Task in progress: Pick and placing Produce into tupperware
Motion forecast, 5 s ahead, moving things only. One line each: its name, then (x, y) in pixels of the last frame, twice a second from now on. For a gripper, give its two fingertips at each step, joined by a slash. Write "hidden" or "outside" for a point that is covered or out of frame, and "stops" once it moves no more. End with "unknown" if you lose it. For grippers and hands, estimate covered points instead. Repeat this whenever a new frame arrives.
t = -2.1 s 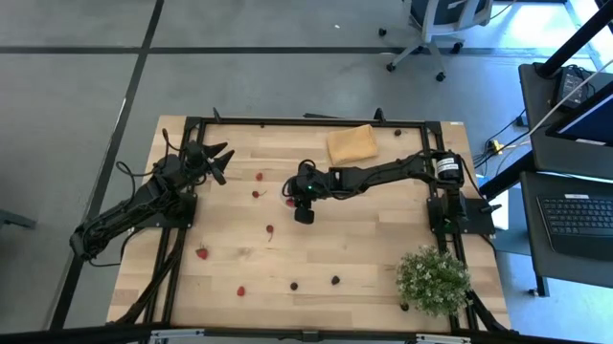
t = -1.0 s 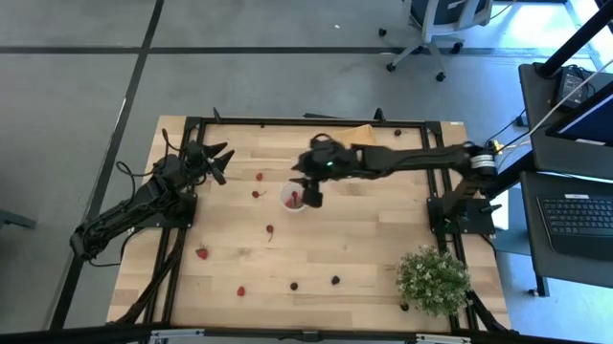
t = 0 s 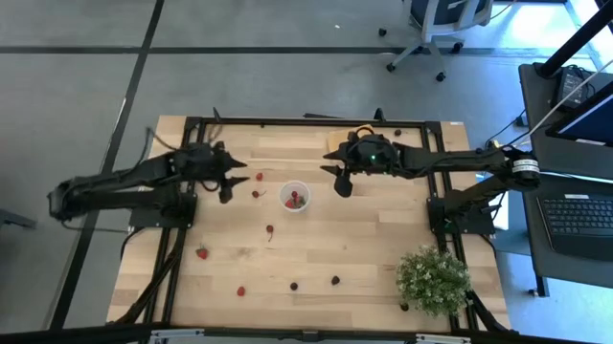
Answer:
robot's left gripper: (249, 168)/(250, 179) (264, 184)/(266, 195) (267, 188)/(269, 197) (266, 191)/(268, 199) (267, 195)/(267, 195) (281, 181)/(281, 181) (305, 181)/(305, 181) (310, 195)/(310, 195) (306, 197)/(306, 197) stops

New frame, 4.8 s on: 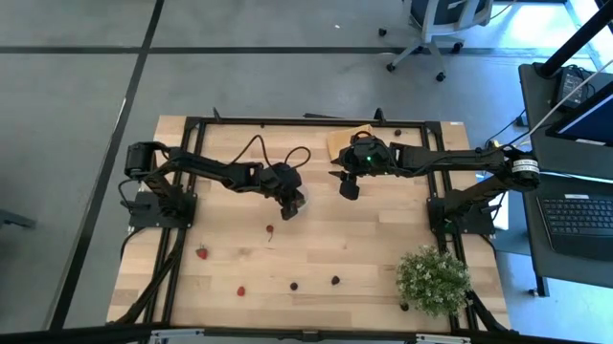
red raspberry: hidden hidden (259, 177) hidden hidden hidden hidden hidden hidden (288, 177) (294, 186)
robot's left gripper: (303, 196)/(304, 197) (296, 186)/(298, 193) (256, 156)/(260, 162) (246, 164)/(254, 172) (255, 170)/(264, 177) (255, 174)/(264, 181) (257, 175)/(263, 180) (258, 179)/(262, 182) (267, 184)/(270, 186) (295, 176)/(295, 180) (296, 190)/(297, 194)

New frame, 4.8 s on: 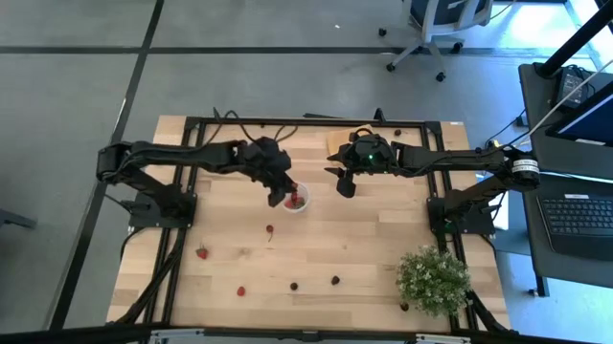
robot's left gripper: (295, 186)/(296, 191) (295, 194)/(296, 198) (294, 196)/(295, 200) (294, 195)/(295, 200) (294, 186)/(298, 197) (279, 202)/(276, 216) (274, 214)/(268, 226) (274, 222)/(267, 231) stops

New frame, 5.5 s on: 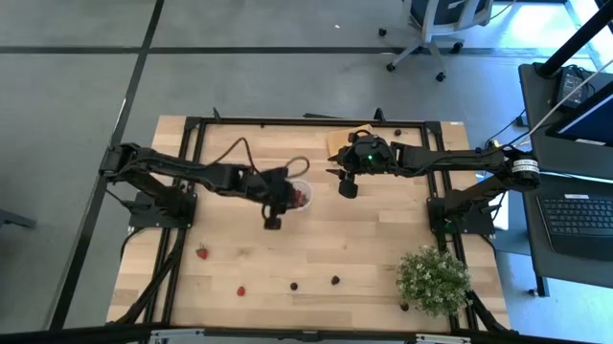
robot's left gripper: (298, 200)/(297, 206) (297, 191)/(298, 196) (297, 190)/(298, 195) (297, 188)/(299, 197) (283, 192)/(284, 202) (248, 211)/(247, 222) (246, 218)/(245, 229) (243, 224)/(241, 239) (239, 227)/(235, 244) (222, 244)/(212, 260) (208, 249)/(199, 264)

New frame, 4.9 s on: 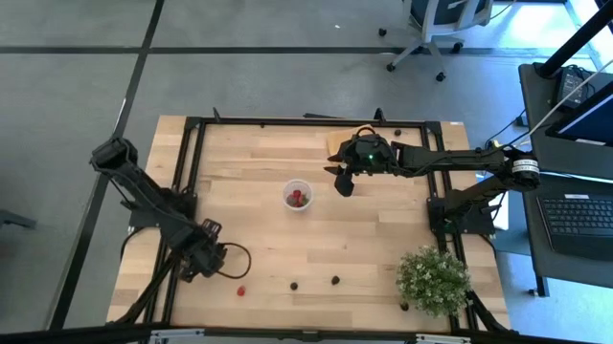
robot's left gripper: (209, 249)/(200, 264) (208, 246)/(201, 260) (208, 247)/(202, 258) (206, 249)/(202, 257) (206, 249)/(203, 258) (205, 250)/(202, 257) (205, 250)/(202, 257) (202, 250)/(197, 263) stops

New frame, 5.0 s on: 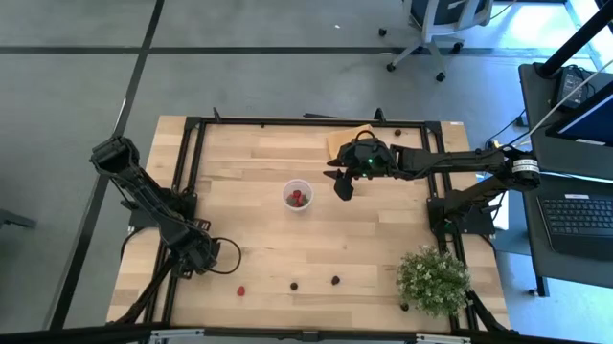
robot's left gripper: (197, 251)/(194, 259) (206, 256)/(204, 263) (257, 233)/(257, 240) (294, 195)/(295, 202) (295, 187)/(297, 193) (297, 191)/(299, 198) (301, 186)/(304, 194) (303, 195)/(302, 204) (282, 215)/(279, 227) (246, 246)/(239, 255) (243, 269)/(233, 274)

